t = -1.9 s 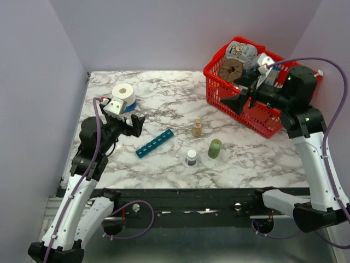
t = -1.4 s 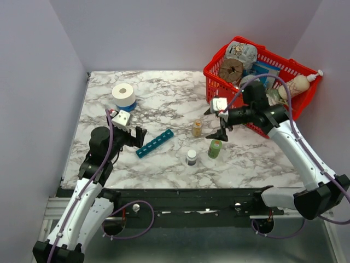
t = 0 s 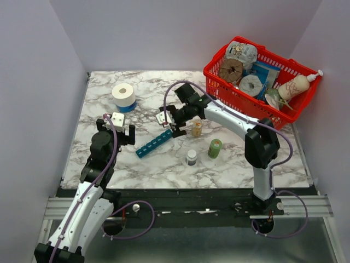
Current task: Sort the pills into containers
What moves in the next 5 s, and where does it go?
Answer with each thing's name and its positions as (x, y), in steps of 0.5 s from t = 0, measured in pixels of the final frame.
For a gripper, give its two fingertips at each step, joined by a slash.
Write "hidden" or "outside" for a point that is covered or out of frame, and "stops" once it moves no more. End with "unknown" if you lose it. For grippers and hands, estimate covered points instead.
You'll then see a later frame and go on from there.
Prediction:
teal weekly pill organizer: (155, 144) (155, 144) (155, 144) (155, 144) (154, 141) (156, 143) (158, 145) (158, 142) (160, 139) stops
robot's left gripper: (112, 122)/(133, 126) (110, 125)/(131, 129) (113, 125)/(133, 130) (115, 124)/(135, 130) (124, 125)/(143, 135) (139, 132)/(153, 147) (144, 134)/(154, 140) (140, 137)/(152, 149) (145, 140)/(154, 155) (147, 142)/(152, 150) (148, 142)/(152, 150)
robot's right gripper: (169, 137)/(161, 120) (168, 145)/(159, 130) (167, 143)/(160, 131) (166, 142)/(161, 134) (165, 138)/(162, 133) (168, 137)/(165, 132) (170, 142)/(167, 136) (170, 140)/(167, 134) (169, 138)/(166, 132) stops

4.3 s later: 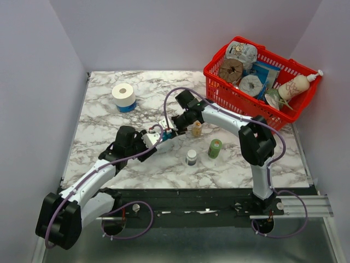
teal weekly pill organizer: (160, 139) (161, 139) (162, 138) (162, 139) (161, 138) (155, 133) (153, 133) stops
white bottle cap: (191, 154) (191, 154) (191, 154) (191, 154) (191, 154) (191, 154) (191, 154) (191, 154) (191, 154) (191, 154) (189, 147)
robot's left gripper: (147, 142)/(153, 152) (148, 142)/(152, 150) (148, 142)/(152, 150) (148, 143)/(153, 151) (149, 141)/(153, 149) (144, 139)/(149, 146) (142, 133)/(151, 144) (127, 117)/(146, 126) (127, 121)/(145, 130) (131, 122)/(149, 132) (166, 144)/(174, 164)
robot's right gripper: (169, 138)/(166, 132) (170, 138)/(167, 132) (170, 136)/(166, 126) (167, 130)/(165, 125) (162, 124)/(163, 117) (178, 100)/(181, 85) (191, 134)/(190, 119) (195, 164)/(188, 148) (192, 162)/(187, 147) (192, 160)/(189, 150) (190, 150)/(189, 142)

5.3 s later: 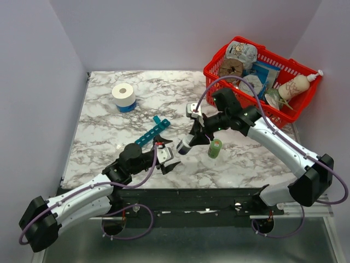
robot's left gripper: (173, 142)/(181, 162) (176, 135)/(187, 154) (180, 140)/(186, 149) (179, 143)/(185, 154) (180, 142)/(186, 153) (180, 142)/(187, 152) (183, 147)/(188, 159) (180, 146)/(186, 158) (178, 144)/(185, 154) (178, 143)/(184, 153) (179, 148)/(183, 160)
robot's right gripper: (189, 144)/(189, 136) (185, 143)/(185, 136) (183, 142)/(183, 135) (185, 144)/(183, 130) (185, 146)/(186, 135) (182, 143)/(184, 138) (188, 152)/(184, 143) (186, 149)/(185, 135) (180, 142)/(185, 134) (179, 142)/(182, 138) (183, 151)/(179, 143)

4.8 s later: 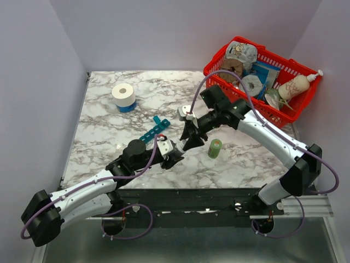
white bottle cap: (184, 145) (183, 146) (180, 142) (181, 142) (184, 145) (182, 143) (180, 141) (183, 144) (183, 144) (180, 140) (178, 140)
robot's right gripper: (183, 148)/(180, 141) (185, 156)/(179, 137) (179, 150)/(183, 138) (181, 147)/(181, 141) (185, 156)/(177, 137) (181, 152)/(183, 137) (179, 145)/(181, 140) (184, 151)/(180, 142) (185, 157)/(176, 138) (178, 149)/(178, 135) (176, 143)/(178, 138)

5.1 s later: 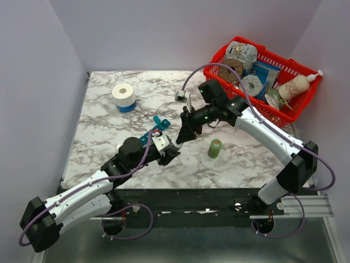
white pill bottle with dark label: (174, 144) (174, 144) (176, 146) (174, 145) (175, 148) (175, 149) (173, 147) (171, 146) (172, 146) (172, 148) (166, 147)
white bottle cap: (178, 140) (179, 140) (180, 141) (180, 140) (180, 144) (180, 145) (178, 142) (176, 142) (177, 141) (179, 133) hidden
robot's left gripper: (175, 142)/(181, 153) (175, 142)/(181, 153) (175, 144)/(180, 155) (175, 143)/(179, 155) (176, 147)/(180, 159) (176, 148)/(180, 160) (174, 145)/(178, 157) (173, 144)/(178, 155) (173, 144)/(178, 155) (171, 148)/(175, 159) (164, 146)/(169, 157)
robot's right gripper: (176, 142)/(178, 138) (179, 145)/(177, 137) (182, 147)/(175, 138) (181, 145)/(174, 137) (182, 149)/(175, 141) (186, 155)/(174, 140) (179, 146)/(177, 129) (173, 148)/(175, 137) (175, 147)/(174, 139) (177, 140)/(174, 131) (192, 150)/(194, 143)

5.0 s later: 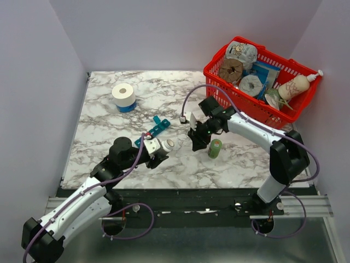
white pill bottle with dark label: (166, 147) (164, 145) (158, 139) (160, 133) (159, 130) (155, 128) (150, 124) (153, 123) (156, 121) (159, 120) (161, 120)
robot's left gripper: (164, 146)/(169, 157) (162, 146)/(168, 156) (157, 139)/(164, 146) (159, 138)/(166, 145) (157, 134)/(164, 140) (150, 133)/(157, 140) (151, 128)/(157, 135) (151, 127)/(158, 134) (146, 127)/(152, 136) stops
robot's right gripper: (192, 150)/(194, 143) (192, 154)/(196, 144) (192, 146)/(196, 129) (194, 142)/(198, 125) (195, 141)/(200, 125) (196, 142)/(200, 126) (195, 143)/(199, 127) (195, 144)/(199, 127) (195, 144)/(199, 127) (199, 141)/(203, 125) (201, 138)/(207, 122)

